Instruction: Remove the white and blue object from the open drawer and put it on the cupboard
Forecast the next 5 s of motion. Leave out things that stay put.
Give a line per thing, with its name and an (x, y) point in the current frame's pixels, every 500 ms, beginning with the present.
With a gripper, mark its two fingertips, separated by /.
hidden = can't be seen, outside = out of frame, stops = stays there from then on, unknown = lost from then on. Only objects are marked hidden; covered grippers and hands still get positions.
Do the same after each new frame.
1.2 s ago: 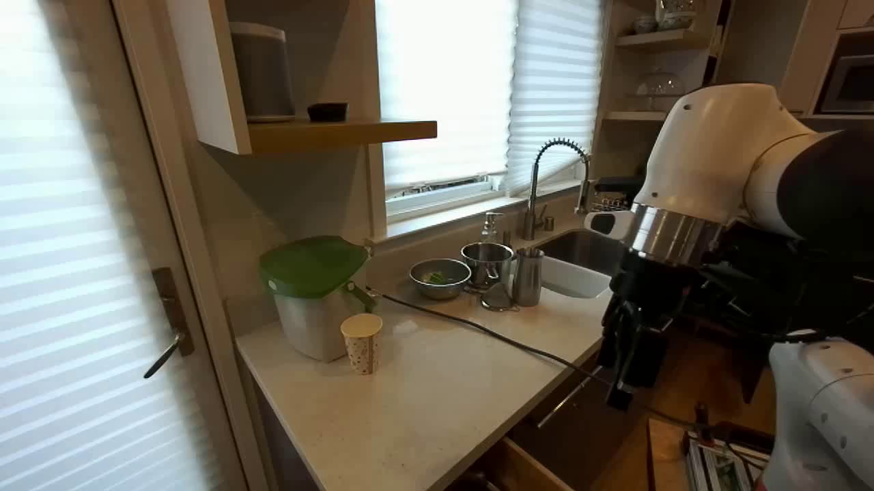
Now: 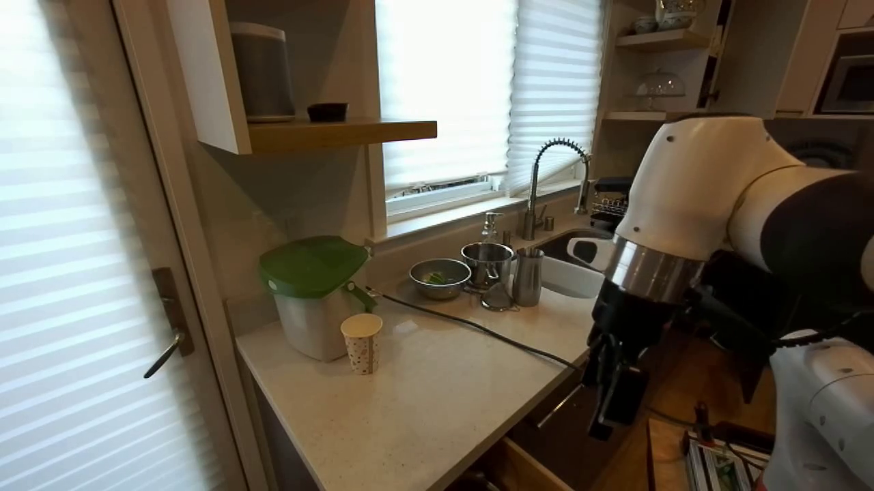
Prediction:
gripper: (589, 387)/(598, 434) (569, 393)/(575, 445) (572, 429)/(590, 488) (553, 489)/outside outside outside outside outside outside outside outside

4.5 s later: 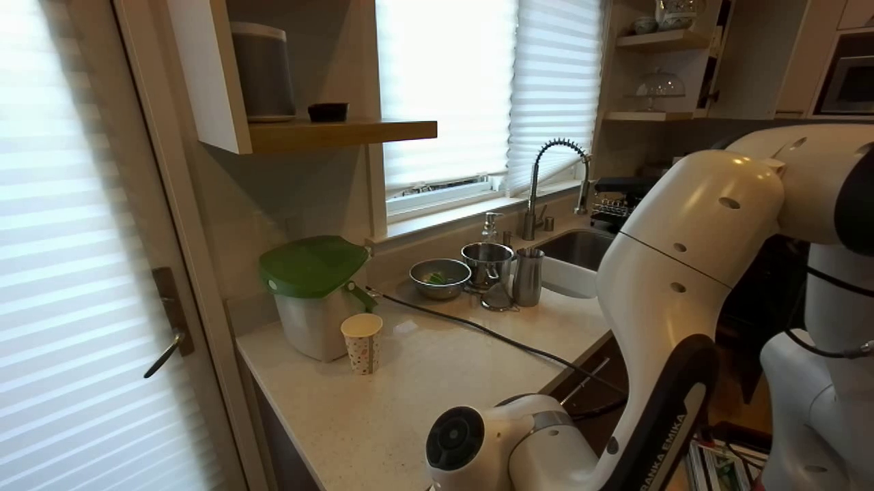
white and blue curved tool: hidden hidden hidden hidden hidden (522, 478) (520, 421) (513, 409) (483, 378) (470, 395) (467, 398)
gripper: outside outside outside outside outside (519, 460)/(522, 482) (519, 404)/(517, 420) (514, 395)/(511, 410) (488, 363)/(480, 374) (478, 383)/(468, 393) (479, 349)/(454, 370)

